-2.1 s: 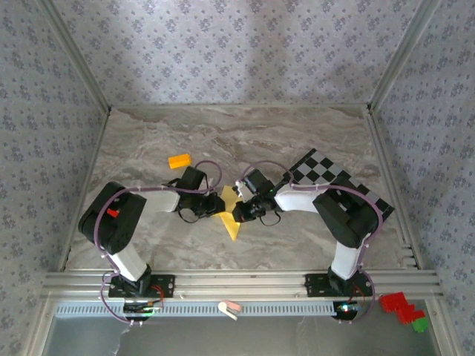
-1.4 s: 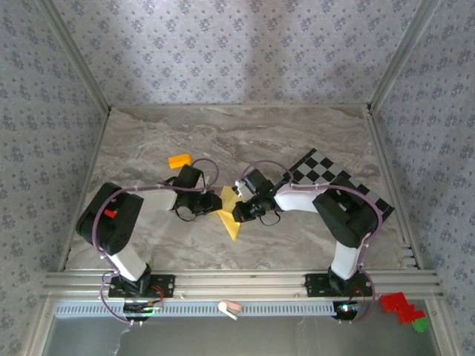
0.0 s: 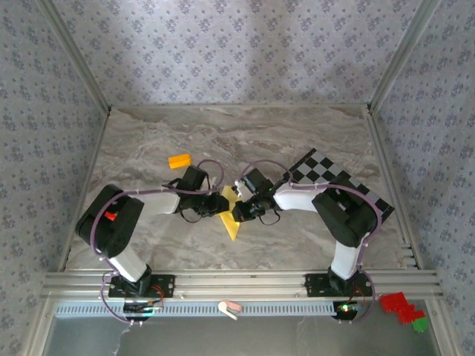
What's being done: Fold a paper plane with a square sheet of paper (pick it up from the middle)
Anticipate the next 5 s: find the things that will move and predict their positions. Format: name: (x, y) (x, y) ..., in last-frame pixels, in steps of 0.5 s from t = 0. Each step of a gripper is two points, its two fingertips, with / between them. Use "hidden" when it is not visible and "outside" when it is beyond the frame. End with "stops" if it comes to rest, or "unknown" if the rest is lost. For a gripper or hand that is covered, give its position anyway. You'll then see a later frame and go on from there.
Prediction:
robot's right gripper: (235, 219)/(235, 219) (235, 218)/(235, 218) (235, 218)/(235, 218) (235, 218)/(235, 218) (235, 218)/(235, 218) (235, 218)/(235, 218) (234, 218)/(237, 217) (243, 216)/(248, 215) (224, 231)/(226, 230) (224, 228)/(226, 227) (229, 232)/(230, 231)

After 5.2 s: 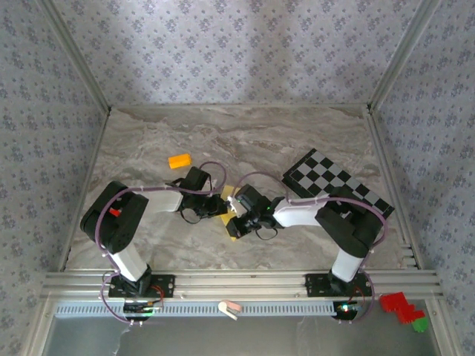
robot's left gripper: (224, 213)/(226, 213) (224, 214)/(227, 213) (224, 214)/(226, 213) (224, 213)/(227, 212) (222, 211)/(226, 210) (229, 223)/(230, 223) (229, 225)/(229, 224) (227, 220)/(228, 219) (223, 211)/(224, 211) (215, 202)/(218, 201) (212, 211)/(219, 208)
robot's right gripper: (229, 232)/(230, 232) (232, 240)/(232, 240) (236, 237)/(236, 237) (234, 232)/(235, 232) (235, 232)/(235, 232) (235, 232)/(236, 232) (237, 232)/(237, 232) (237, 233)/(237, 233) (238, 233)/(238, 233) (241, 235)/(241, 235) (244, 228)/(247, 227)

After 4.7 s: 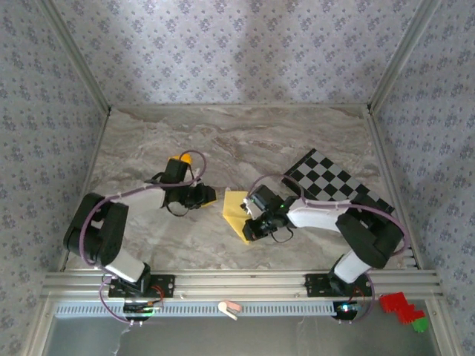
robot's left gripper: (213, 201)/(217, 199) (213, 213)/(221, 210) (219, 217)/(228, 213) (224, 213)/(230, 210) (225, 215)/(229, 213) (226, 214)/(227, 214) (224, 212)/(224, 212) (223, 214)/(223, 213) (223, 214)/(223, 213) (223, 214)/(223, 214) (217, 213)/(222, 209)
robot's right gripper: (246, 236)/(246, 236) (245, 223)/(247, 222) (248, 222)/(248, 222) (247, 222)/(248, 222) (248, 221)/(248, 221) (246, 221)/(249, 220) (232, 228)/(241, 220) (230, 230)/(239, 221) (231, 225)/(238, 219) (234, 223)/(237, 220) (238, 223)/(238, 223)

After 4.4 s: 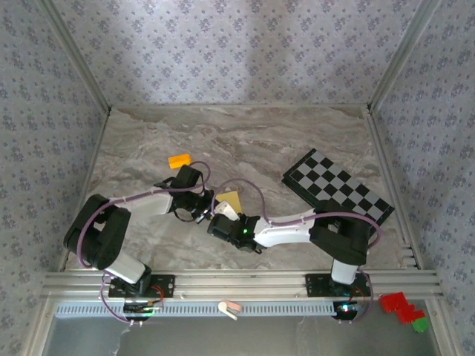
robot's left gripper: (223, 213)/(223, 213) (220, 215)/(223, 212) (212, 215)/(217, 211) (220, 218)/(224, 215) (229, 210)/(232, 208) (230, 209)/(234, 206) (231, 209)/(234, 206) (228, 205)/(233, 202) (224, 207)/(228, 204) (220, 204)/(224, 202) (222, 210)/(225, 208)

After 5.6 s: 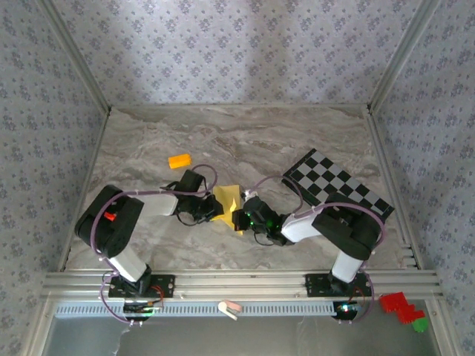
robot's left gripper: (222, 215)/(223, 214) (221, 213)/(223, 211) (231, 198)/(233, 196) (232, 202)/(235, 200) (230, 202)/(233, 200) stops

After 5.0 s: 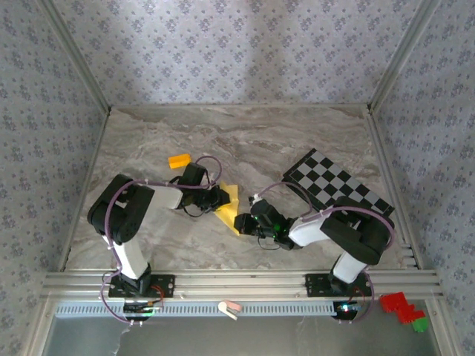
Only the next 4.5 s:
robot's right gripper: (235, 222)/(237, 222) (235, 223)/(237, 224) (235, 225)/(236, 225) (239, 222)/(243, 223) (229, 217)/(233, 217) (231, 221)/(233, 221) (231, 221)/(234, 221) (233, 223)/(235, 223) (235, 222)/(237, 222) (225, 220)/(228, 219)

